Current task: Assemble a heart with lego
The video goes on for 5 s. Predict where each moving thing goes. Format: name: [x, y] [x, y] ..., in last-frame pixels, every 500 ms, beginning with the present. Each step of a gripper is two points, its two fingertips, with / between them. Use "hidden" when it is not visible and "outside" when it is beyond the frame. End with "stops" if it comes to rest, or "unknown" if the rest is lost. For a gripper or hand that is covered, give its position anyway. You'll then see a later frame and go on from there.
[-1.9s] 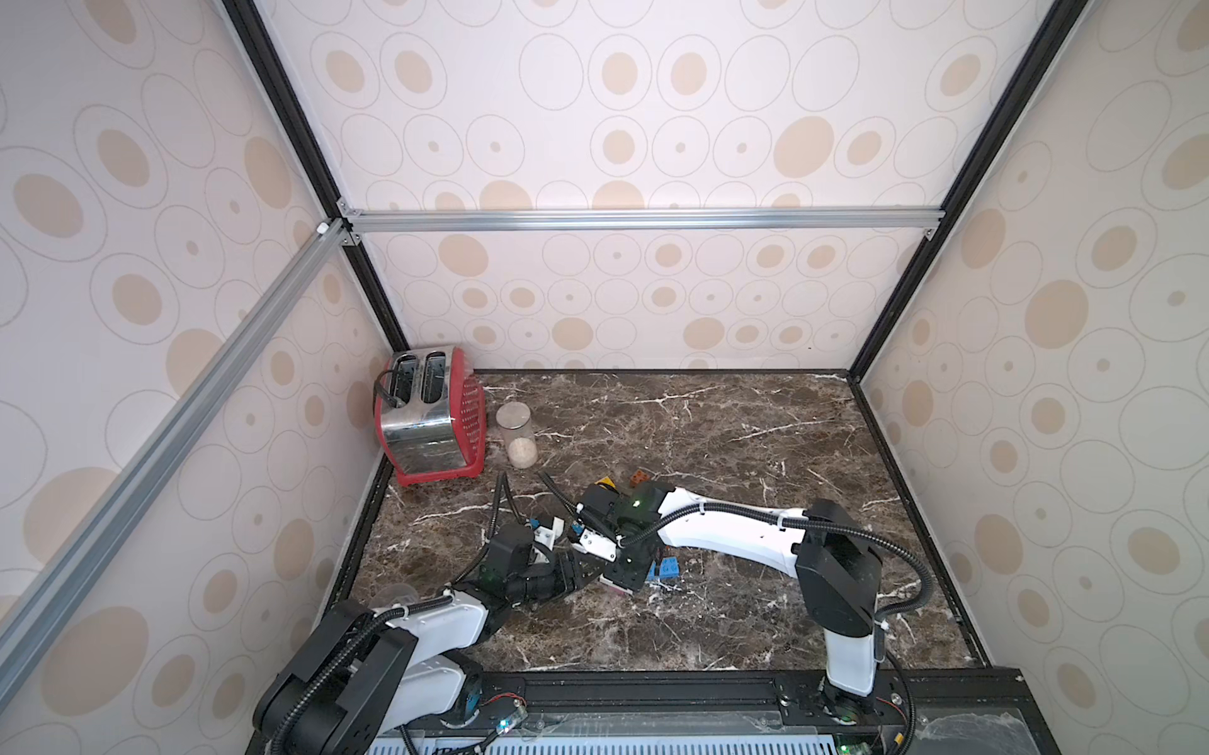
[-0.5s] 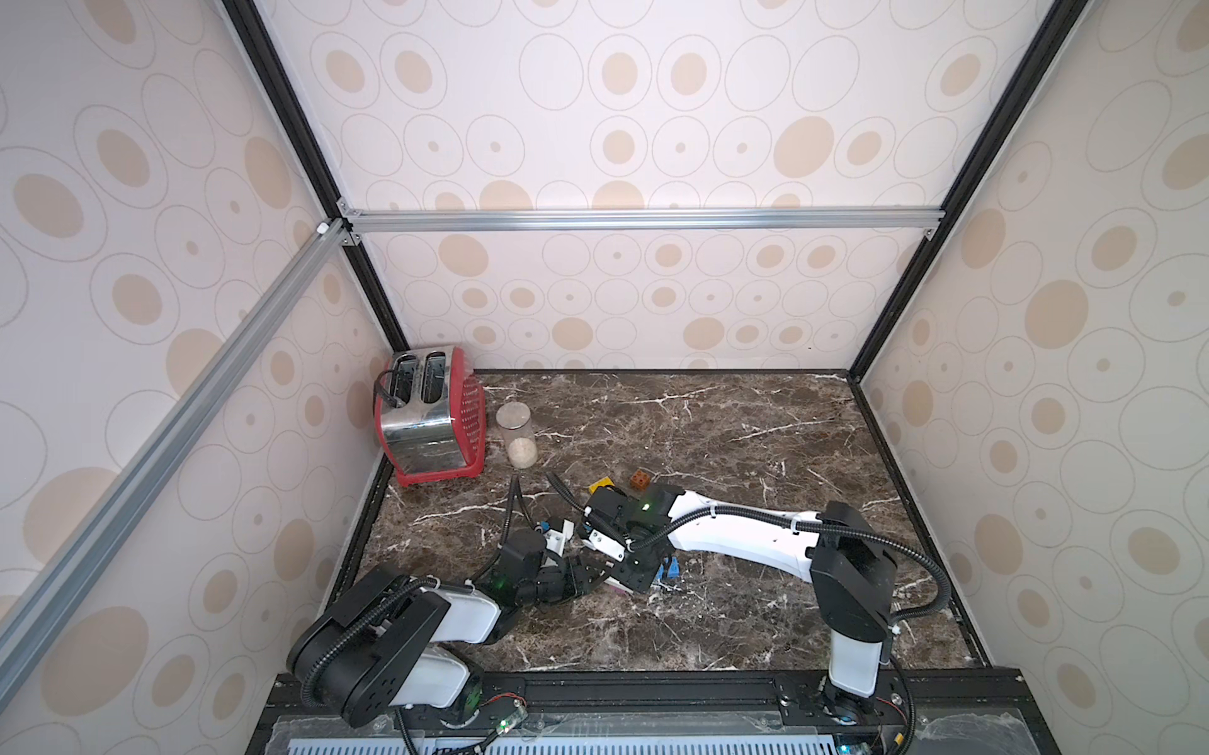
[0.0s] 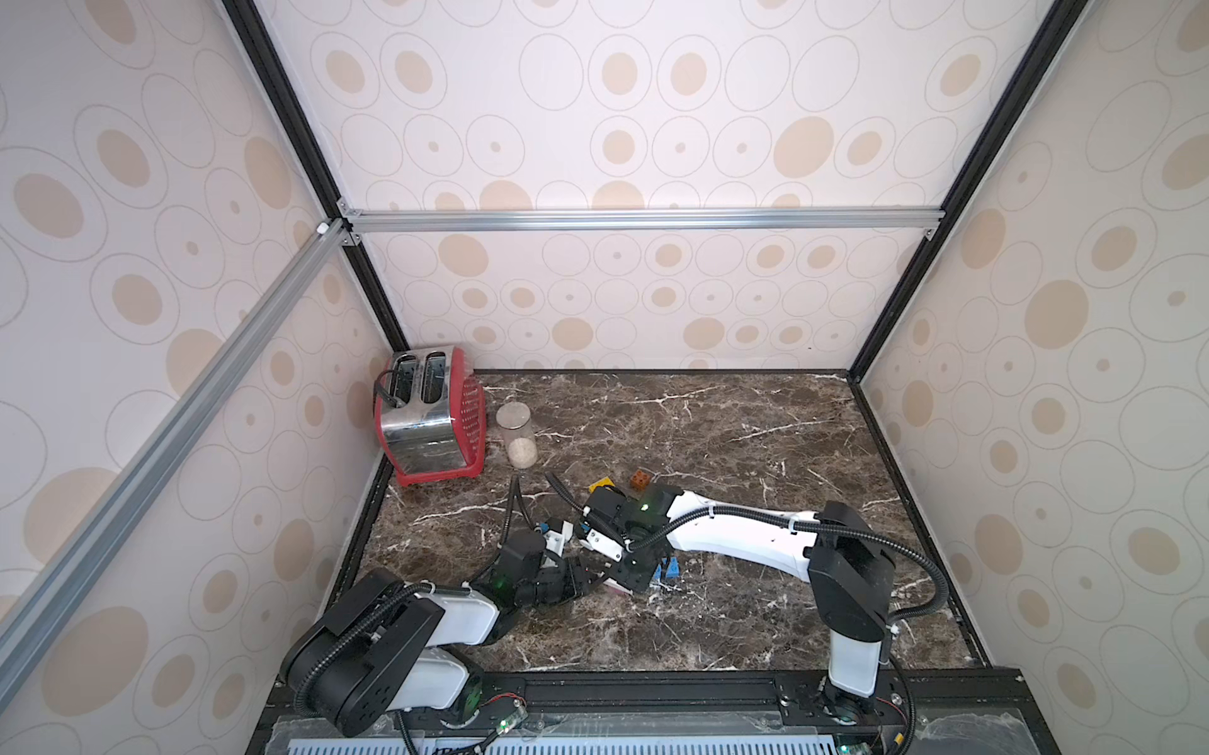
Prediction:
robot's left gripper: [599, 580]/[610, 575] [599, 580]/[610, 575] [598, 580]/[610, 574] [596, 581]/[609, 575] [596, 580]/[609, 575] [593, 577]/[607, 572] [586, 583]/[601, 577] [571, 573]/[587, 565] stops
robot's right gripper: [624, 582]/[631, 569] [620, 585]/[628, 572] [620, 586]/[627, 573] [616, 586]/[624, 574] [617, 586]/[624, 573] [612, 589]/[625, 568] [615, 562]/[631, 540] [613, 527]/[631, 503] [604, 514]/[621, 483] [589, 504]/[602, 475] [600, 519]/[609, 500]

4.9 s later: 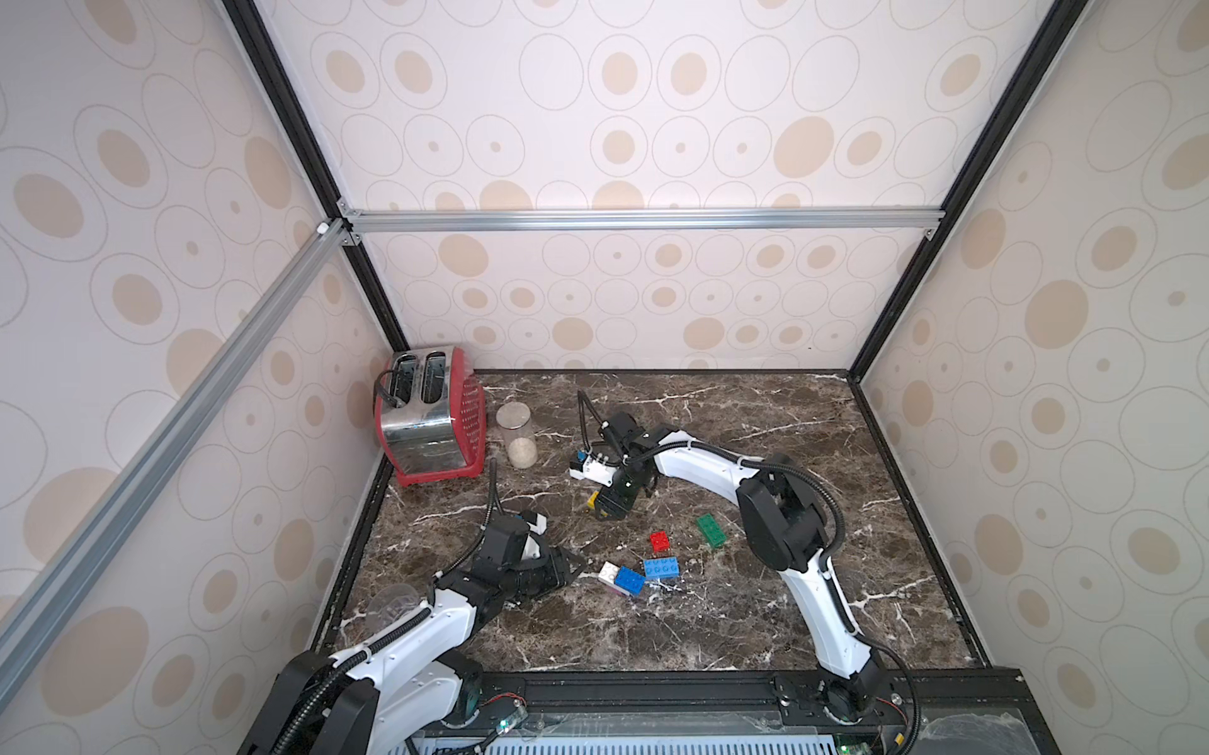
yellow lego brick: [597, 496] [597, 500] hidden hidden hidden [603, 527] hidden hidden hidden hidden hidden
robot's right gripper: [598, 516]/[607, 497] [598, 509]/[610, 492] [595, 514]/[606, 500] [596, 510]/[604, 500] [605, 516]/[613, 506] [600, 546]/[609, 535] [600, 567]/[609, 555] [602, 572]/[611, 560] stops

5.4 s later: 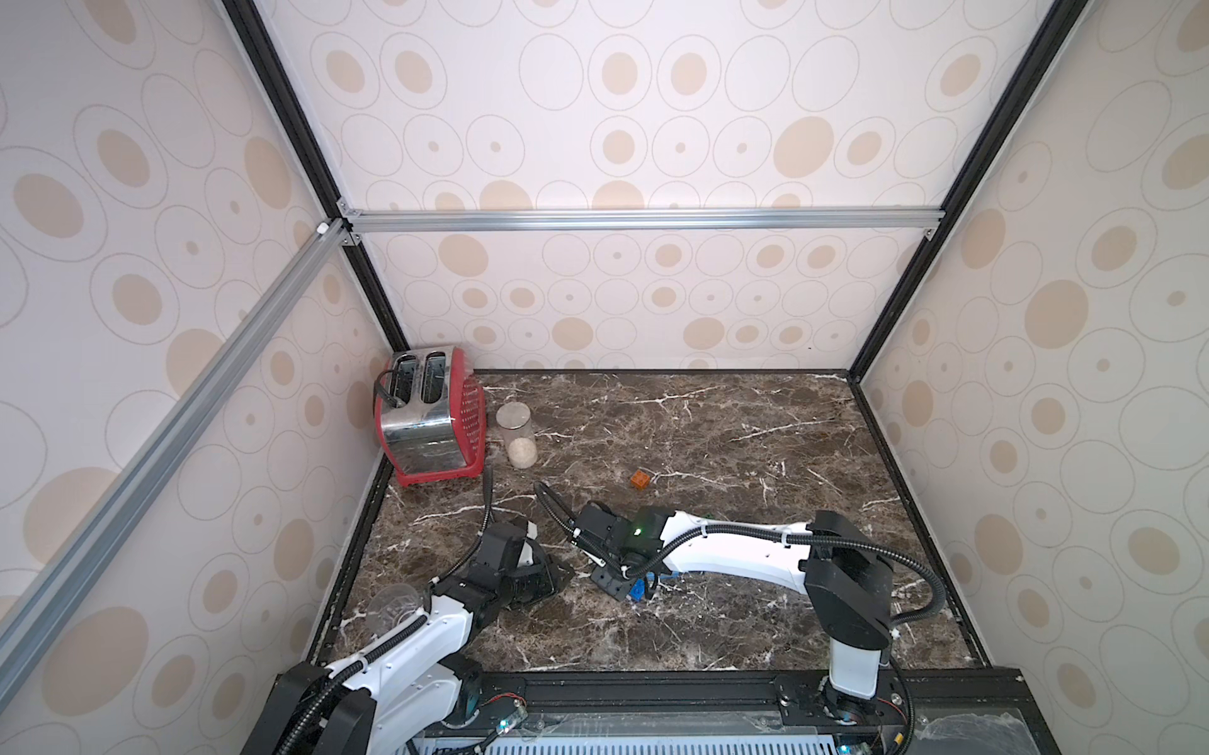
robot's left gripper: [556, 580]/[572, 572] [555, 580]/[571, 572] [555, 581]/[572, 572] [572, 571]/[587, 564] [575, 566]/[592, 558] [575, 567]/[591, 559] [575, 567]/[591, 559] [581, 562]/[598, 554] [590, 575]/[610, 568] stops
robot's right gripper: [606, 578]/[615, 566] [608, 580]/[614, 566] [606, 584]/[617, 558] [685, 531]/[705, 515] [702, 537]/[724, 523] [700, 528]/[715, 519] [698, 527]/[709, 521] [665, 530]/[672, 519] [634, 562]/[639, 548] [632, 577]/[637, 563] [633, 587]/[638, 572]

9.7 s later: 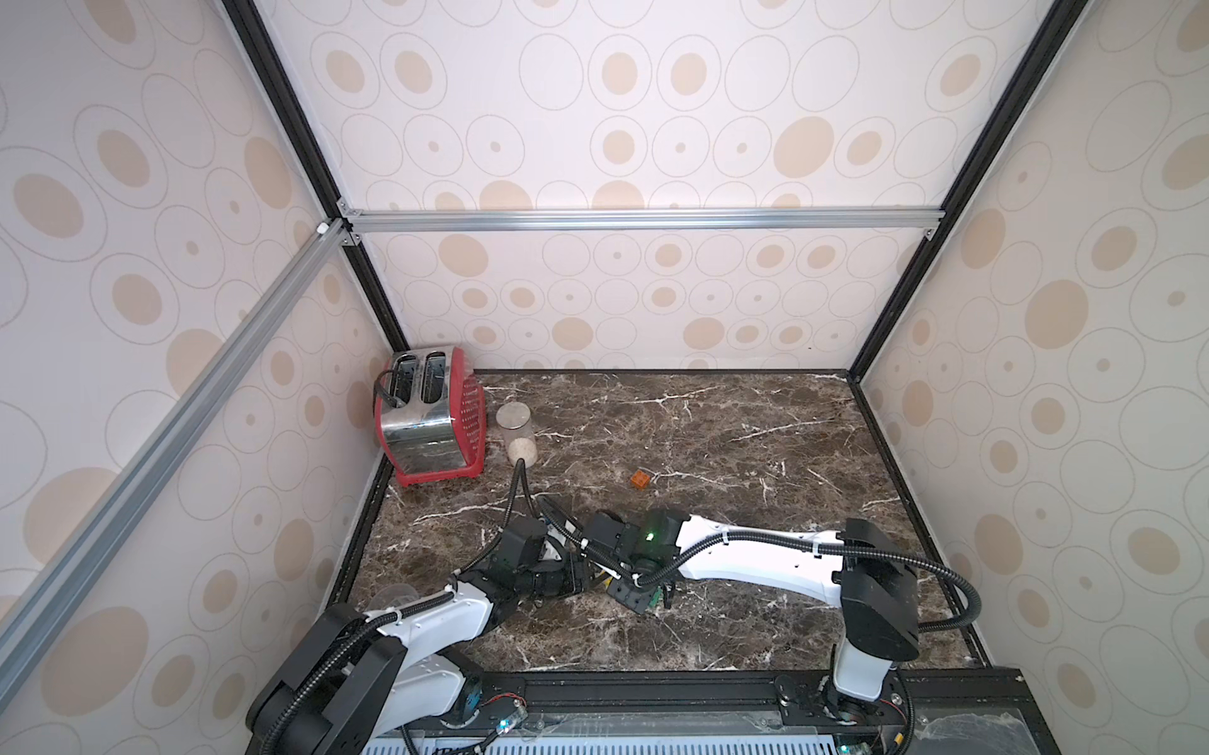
robot's right gripper: [624, 592]/[632, 579] [624, 592]/[633, 579] [627, 594]/[635, 580] [625, 592]/[634, 580] [624, 594]/[633, 581] [624, 593]/[633, 580] [622, 595]/[634, 574] [638, 572]/[658, 540] [668, 577]/[685, 546] [658, 583]/[669, 559] [667, 575]/[675, 563]

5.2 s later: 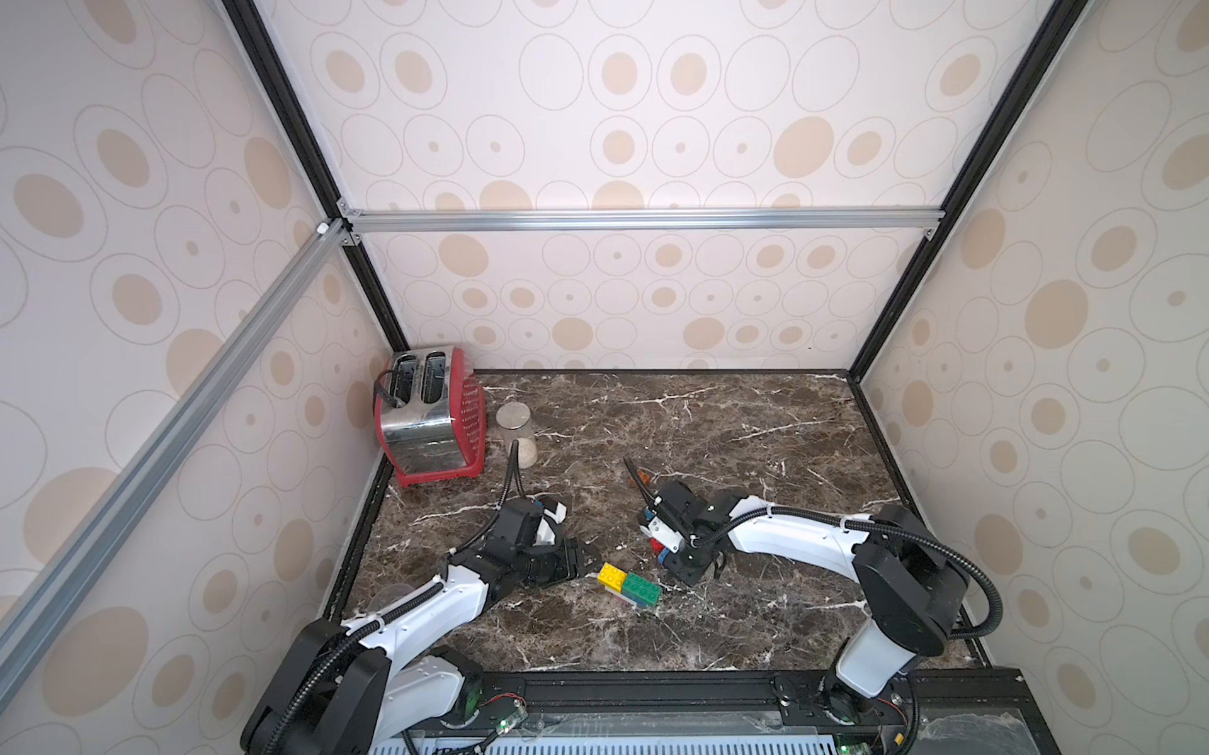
light blue lego brick: [674, 562] hidden hidden hidden hidden [610, 534] hidden hidden hidden hidden hidden
robot's left gripper: [578, 566]/[600, 559] [579, 565]/[601, 558] [580, 564]/[601, 557] [580, 563]/[601, 557] [567, 560]/[588, 551] [543, 562]/[563, 549] stops
robot's right gripper: [675, 573]/[684, 563] [682, 584]/[698, 571] [680, 583]/[696, 569] [680, 580]/[694, 569] [672, 564]/[683, 554] [611, 543]/[620, 530] [605, 570]/[613, 557] [610, 577]/[619, 564] stops

